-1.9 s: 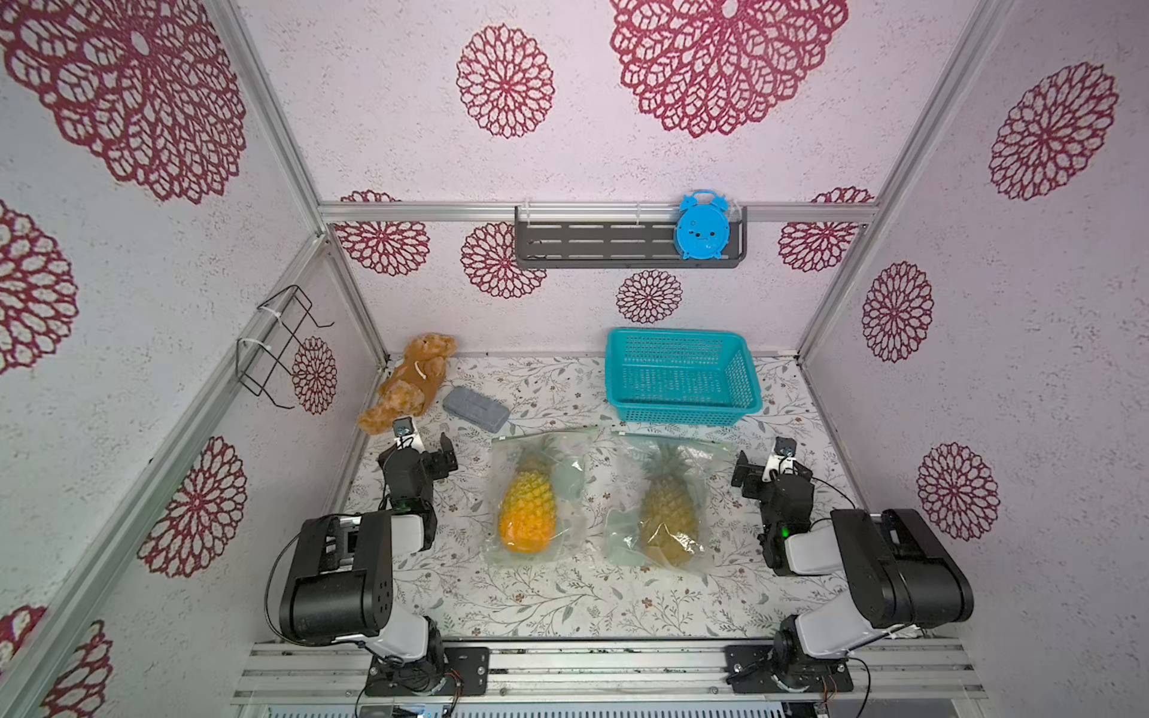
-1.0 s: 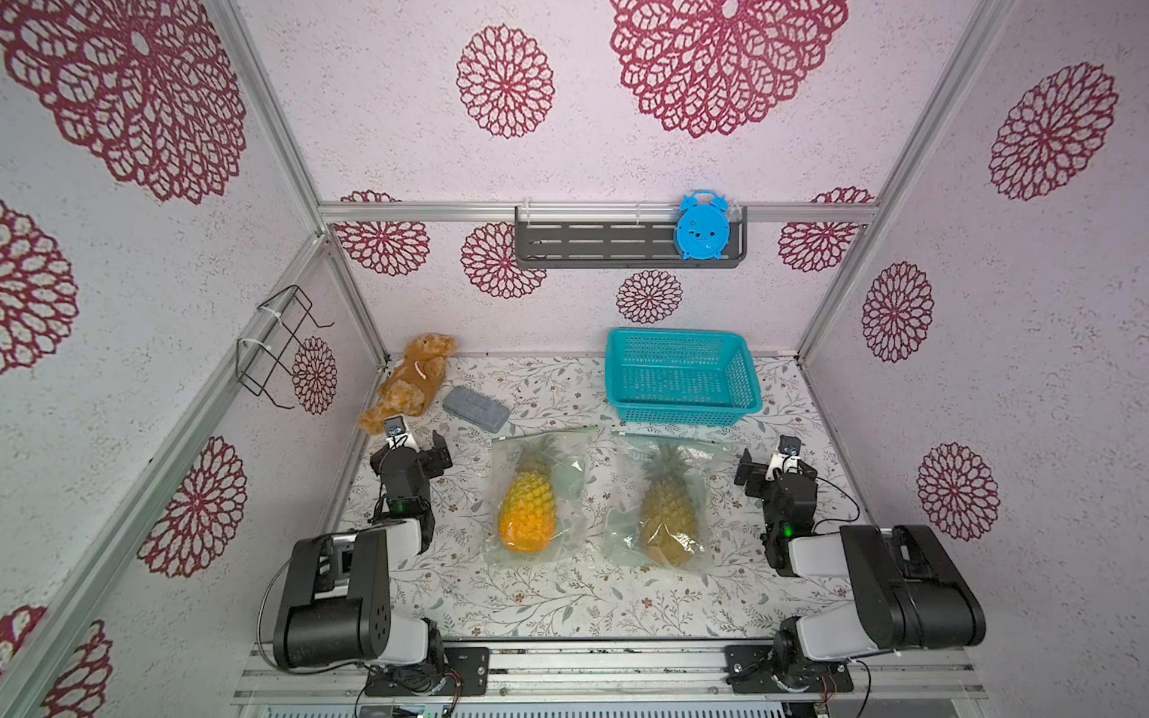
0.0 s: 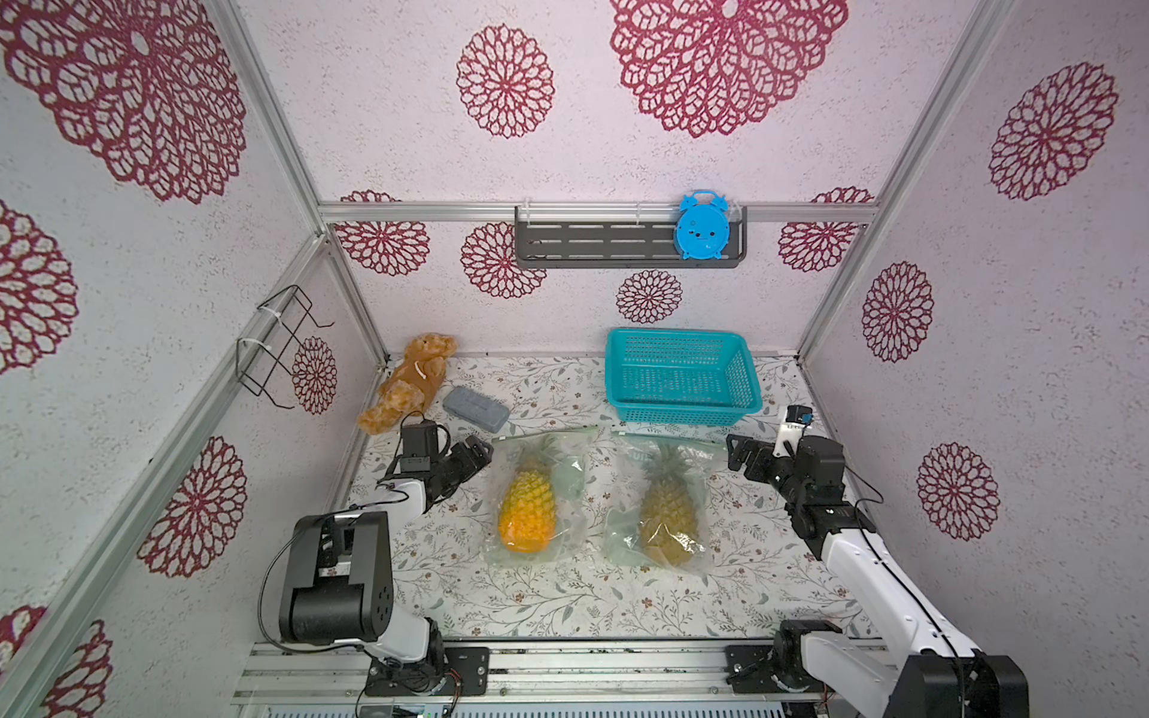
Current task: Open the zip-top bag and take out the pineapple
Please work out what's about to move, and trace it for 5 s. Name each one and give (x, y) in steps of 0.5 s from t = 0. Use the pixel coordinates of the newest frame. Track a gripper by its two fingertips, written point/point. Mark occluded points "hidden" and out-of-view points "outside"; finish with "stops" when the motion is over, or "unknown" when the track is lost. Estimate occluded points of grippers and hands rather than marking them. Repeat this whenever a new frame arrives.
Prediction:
yellow pineapple: (530, 497) (530, 497) (530, 497) (536, 496) (550, 489) (537, 467) (528, 442) (553, 458) stops
clear zip-top bag with green seal: (540, 494) (540, 494) (541, 494) (542, 493) (539, 476) (530, 454) (528, 431) (557, 443) stops
robot's left gripper: (466, 472)/(492, 449) (484, 468)/(505, 447) (502, 458)/(506, 453) (505, 438)/(505, 438) (507, 412)/(508, 412) (519, 389)/(520, 389) (545, 383)/(546, 383) (556, 397)/(557, 397) stops
robot's right gripper: (729, 438)/(769, 447) (723, 444)/(762, 453) (722, 446)/(761, 455) (713, 444)/(751, 451) (667, 420)/(705, 416) (638, 403)/(675, 392) (621, 399)/(649, 375) (609, 412)/(623, 390) (611, 425)/(623, 405) (617, 418)/(630, 399) (608, 432)/(609, 430)

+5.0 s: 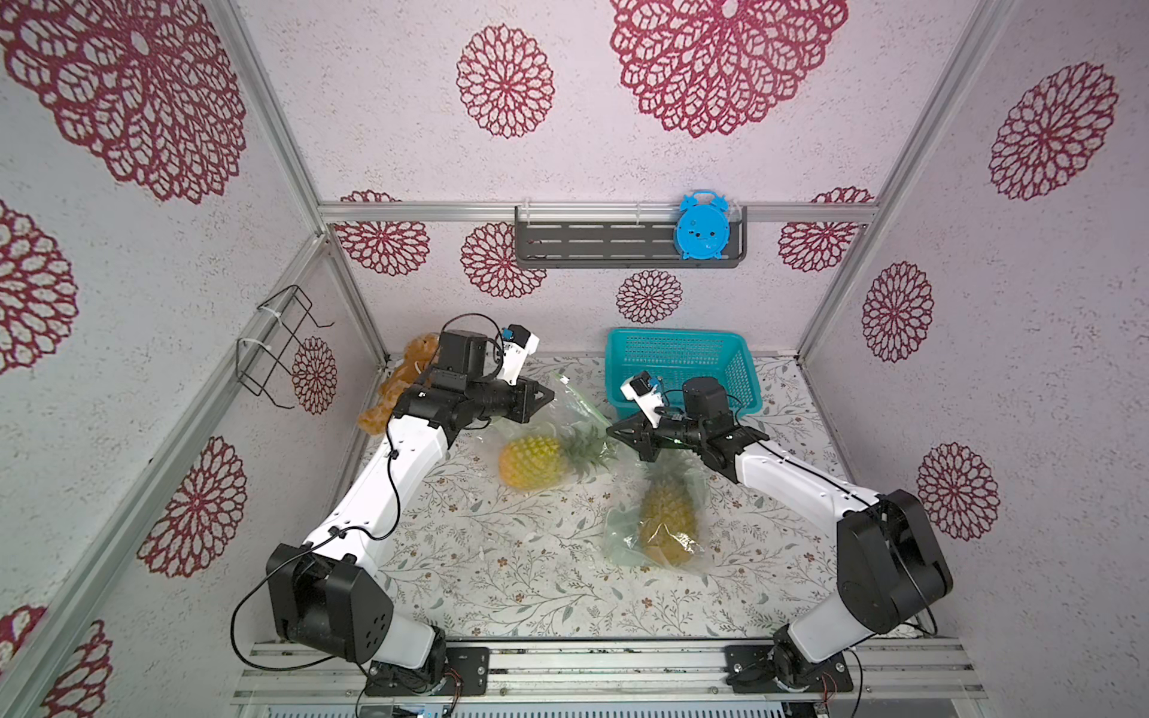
yellow pineapple: (553, 458) (571, 454) (582, 456) (569, 457) stops
robot's left gripper: (552, 395)/(553, 396) (546, 404)/(548, 404) (537, 417)/(538, 417) (487, 416)/(505, 416) (488, 414)/(507, 417) (498, 407)/(510, 411) (508, 403)/(509, 404) (515, 406)/(516, 406) stops
robot's right gripper: (608, 432)/(609, 430) (618, 405)/(618, 404) (602, 401)/(603, 400) (580, 403)/(580, 402) (575, 402)/(576, 402) (574, 404)/(574, 403) (569, 404)/(575, 392) (541, 406)/(546, 382) (524, 411)/(527, 389) (519, 409)/(521, 395) (517, 403)/(518, 395)

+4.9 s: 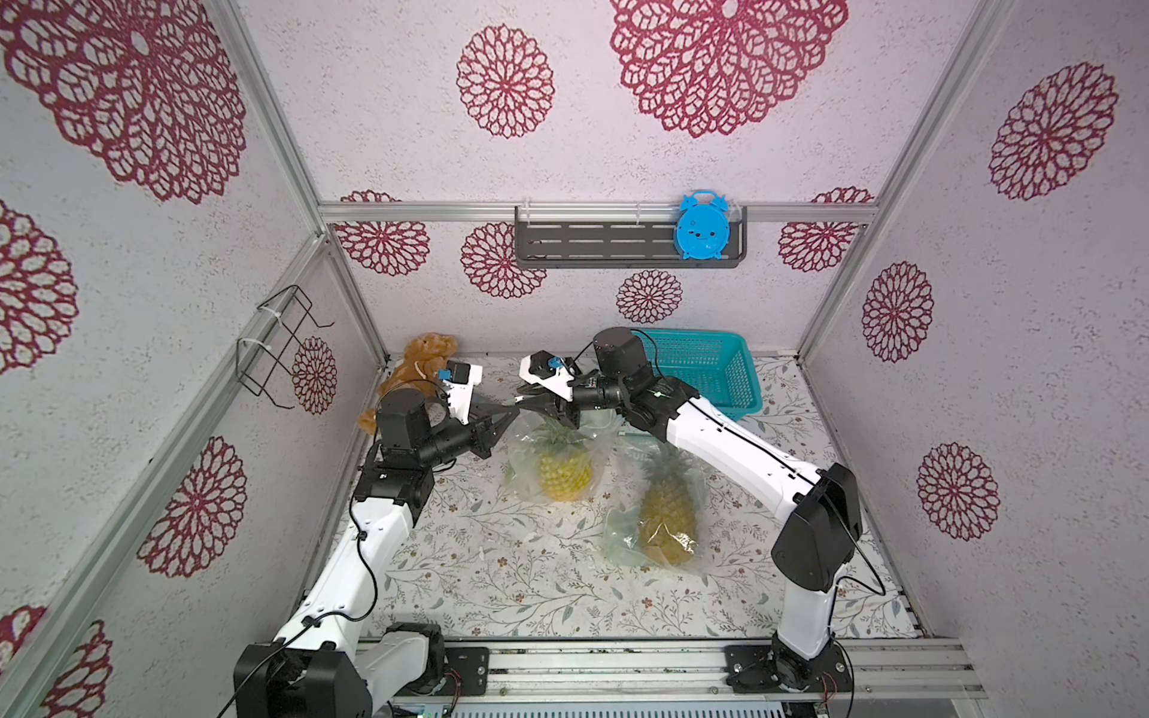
robot's right gripper: (517, 405)/(518, 393) (519, 401)/(520, 397) (528, 403)/(528, 400) (545, 399)/(546, 395) (574, 399)/(575, 396) (603, 402)/(604, 399) (623, 403)/(625, 400) (632, 404)/(633, 401) (626, 410)/(627, 407) stops

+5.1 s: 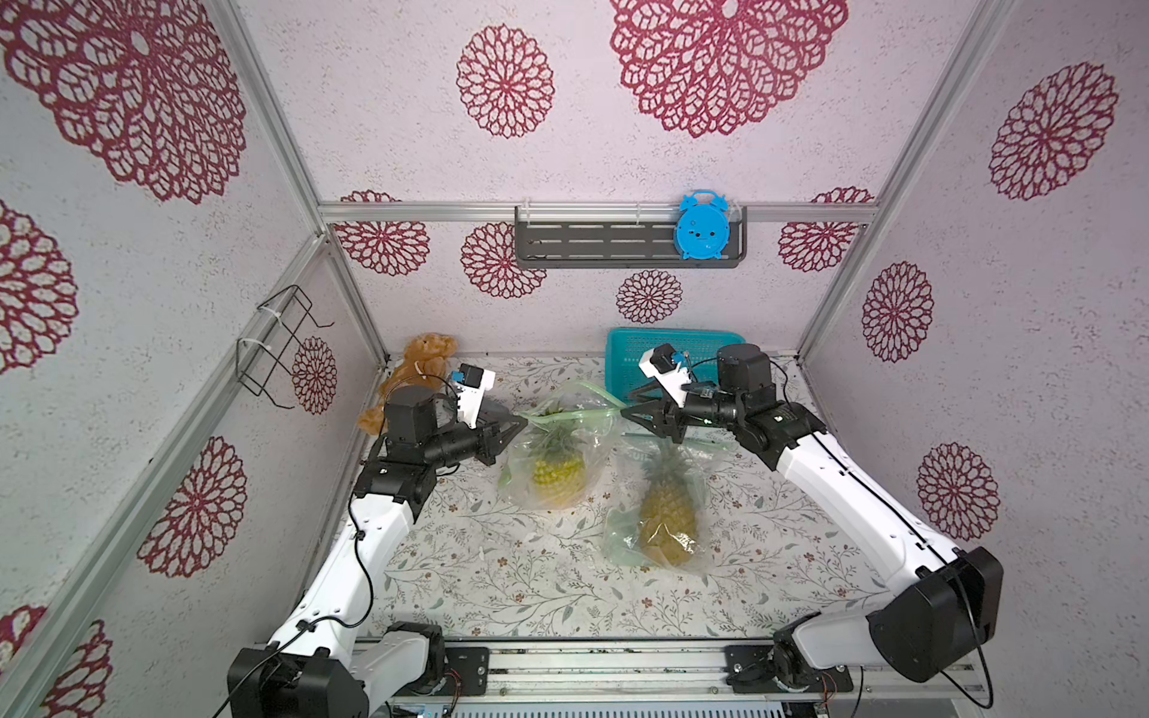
robot's right gripper: (622, 413)/(629, 397) (577, 405)/(580, 397) (572, 397)/(573, 395) (565, 411)/(569, 403) (567, 425)/(570, 413) (563, 429)/(567, 414) (558, 421)/(561, 409) (561, 408)/(566, 396) (568, 401)/(570, 396) (570, 411)/(574, 403) (563, 426)/(567, 413)

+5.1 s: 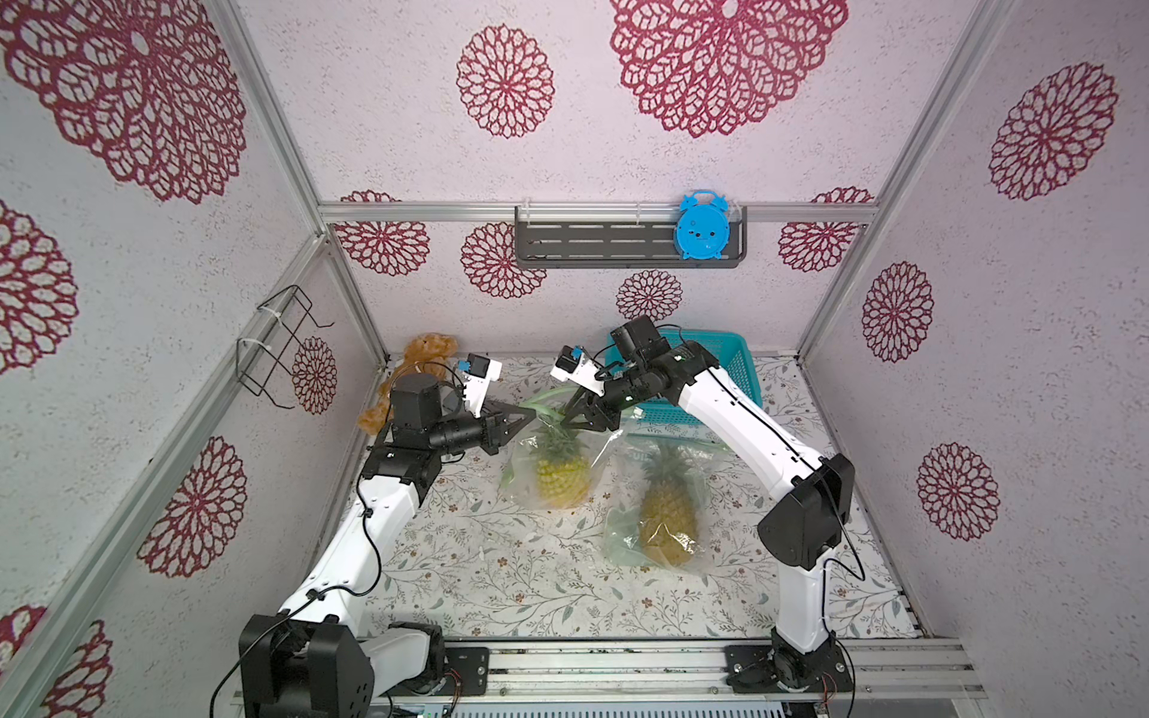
yellow pineapple: (562, 461) (562, 461) (562, 461) (561, 461) (560, 460) (565, 441) (570, 422) (571, 410) (568, 408) (565, 406) (569, 397)
clear zip-top bag with green seal: (560, 451) (560, 451) (560, 452) (559, 449) (558, 447) (561, 432) (564, 418) (563, 410) (556, 412) (549, 414) (542, 417)
robot's left gripper: (534, 414)/(535, 414) (534, 414)/(535, 414) (535, 414)/(535, 414) (536, 413)/(537, 413) (536, 413)/(537, 413) (537, 413)/(537, 414) (496, 402)/(516, 407) (445, 419)/(468, 398) (458, 404)/(474, 382) (484, 399)/(485, 399) (473, 446)/(474, 445)
robot's right gripper: (563, 426)/(566, 412) (559, 405)/(562, 398) (562, 398)/(566, 393) (555, 418)/(560, 407) (552, 425)/(558, 412) (551, 432)/(552, 429) (576, 421)/(577, 419) (583, 363)/(586, 361) (568, 358)/(570, 356) (566, 364)/(568, 362) (613, 357)/(616, 355)

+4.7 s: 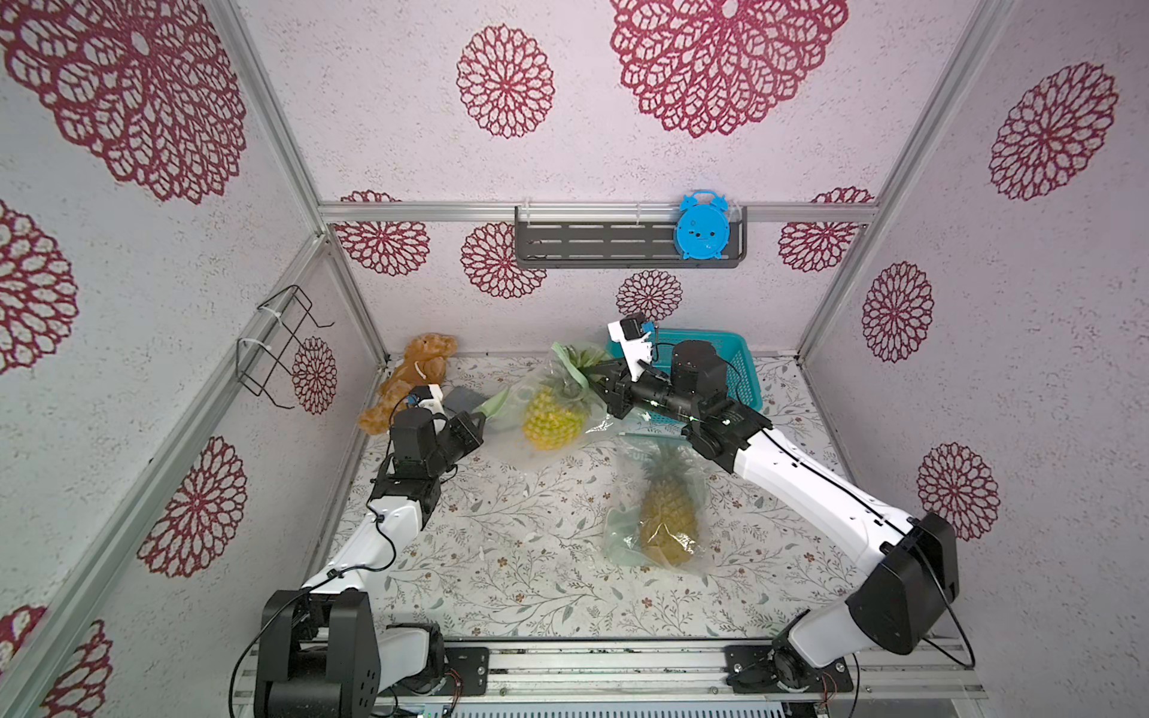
yellow pineapple: (564, 406) (573, 391) (583, 376) (582, 375) (576, 379) (618, 368) (659, 357) (692, 351) (715, 360) stops
clear zip-top bag with green seal: (546, 415) (539, 419) (531, 424) (532, 431) (535, 440) (533, 453) (531, 463) stops
robot's left gripper: (482, 417)/(483, 416) (473, 450)/(474, 449) (464, 444)/(465, 444) (472, 438)/(474, 437) (467, 450)/(468, 450) (452, 452)/(453, 452) (434, 446)/(452, 441) (423, 429)/(458, 423) (440, 438)/(475, 438) stops
robot's right gripper: (580, 369)/(583, 367) (626, 350)/(628, 348) (623, 350)/(625, 348) (602, 337)/(604, 335) (602, 342)/(604, 339) (652, 324)/(654, 320) (685, 318)/(689, 317) (721, 311)/(724, 311) (738, 323)/(741, 323) stops

